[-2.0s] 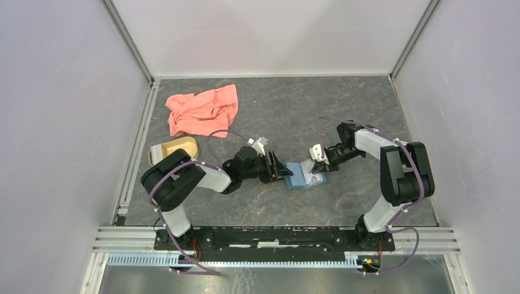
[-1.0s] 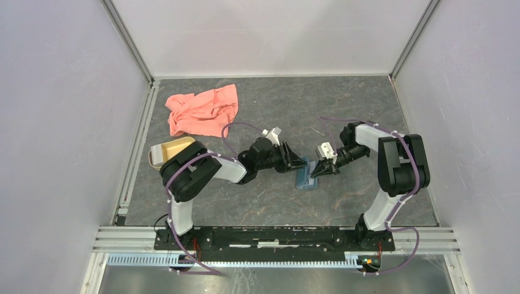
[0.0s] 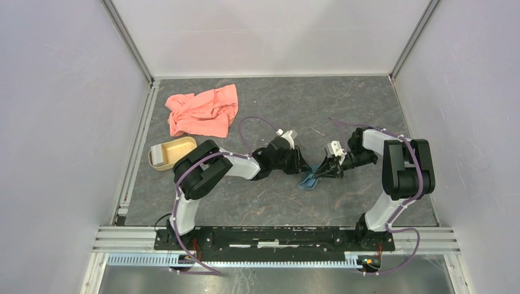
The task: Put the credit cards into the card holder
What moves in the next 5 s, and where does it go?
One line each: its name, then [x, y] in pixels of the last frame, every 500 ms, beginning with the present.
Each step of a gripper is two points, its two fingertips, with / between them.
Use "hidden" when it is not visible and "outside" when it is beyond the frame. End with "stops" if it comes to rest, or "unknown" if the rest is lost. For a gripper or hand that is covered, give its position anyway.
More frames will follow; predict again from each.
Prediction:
blue card holder: [310, 179] [313, 181] [323, 184] [326, 185] [327, 186] [328, 186] [331, 185] [335, 184] stops
robot's left gripper: [308, 171]/[311, 170] [309, 173]/[312, 173] [312, 179]/[315, 179] [318, 181]/[321, 182] [317, 184]/[322, 186] [318, 186]/[323, 188] [321, 188]/[325, 189] [326, 191]/[330, 192] [327, 188]/[332, 190] [332, 187]/[337, 189] [333, 186]/[338, 188]
robot's right gripper: [312, 176]/[312, 175] [314, 177]/[312, 169] [320, 165]/[319, 153] [332, 163]/[335, 150] [341, 183]/[339, 170] [339, 194]/[337, 188] [340, 180]/[339, 175] [341, 170]/[351, 162] [341, 170]/[349, 169] [339, 172]/[348, 170] [345, 174]/[351, 172]

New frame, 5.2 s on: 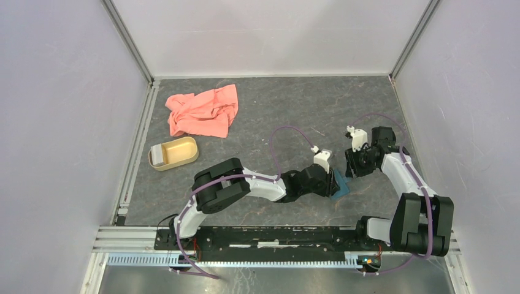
robot's left gripper: [334, 186]/[338, 188] [335, 186]/[340, 187] [336, 186]/[340, 187] [337, 182]/[340, 183] [330, 179]/[333, 179] [329, 172]/[330, 172] [334, 176]/[335, 176] stops
robot's right gripper: [347, 174]/[352, 172] [349, 174]/[352, 173] [348, 173]/[348, 173] [339, 172]/[339, 172] [338, 173]/[338, 173] stops

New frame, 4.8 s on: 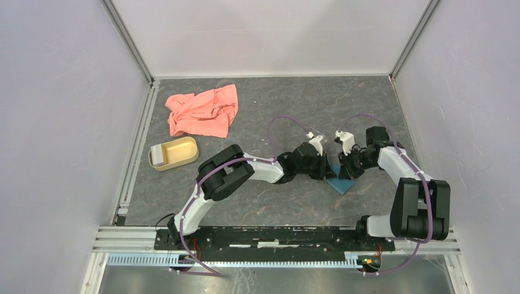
robot's right gripper: [339, 177]/[340, 176] [342, 174]/[342, 174] [340, 168]/[346, 158] [339, 175]/[346, 159] [339, 177]/[346, 165] [339, 174]/[345, 164] [342, 173]/[343, 170] [342, 173]/[342, 173] stops

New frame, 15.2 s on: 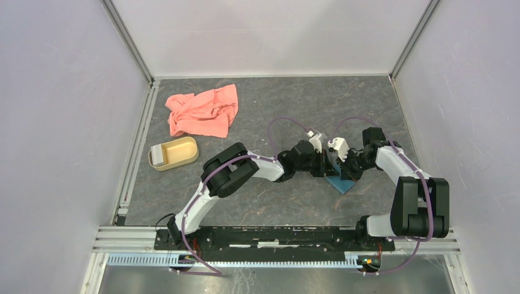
robot's left gripper: [339, 175]/[339, 175] [340, 174]/[340, 174] [340, 175]/[340, 175] [340, 174]/[340, 174] [339, 174]/[339, 174] [339, 174]/[339, 174] [339, 173]/[339, 173] [336, 170]/[337, 170] [336, 167]/[337, 167] [305, 149]/[311, 150] [261, 143]/[277, 144]
robot's right gripper: [341, 178]/[341, 178] [341, 178]/[341, 178] [340, 180]/[342, 177] [341, 167]/[342, 164] [343, 174]/[344, 173] [343, 176]/[344, 175] [343, 176]/[343, 175] [343, 173]/[344, 171] [341, 171]/[344, 164] [337, 173]/[342, 165] [337, 175]/[341, 167]

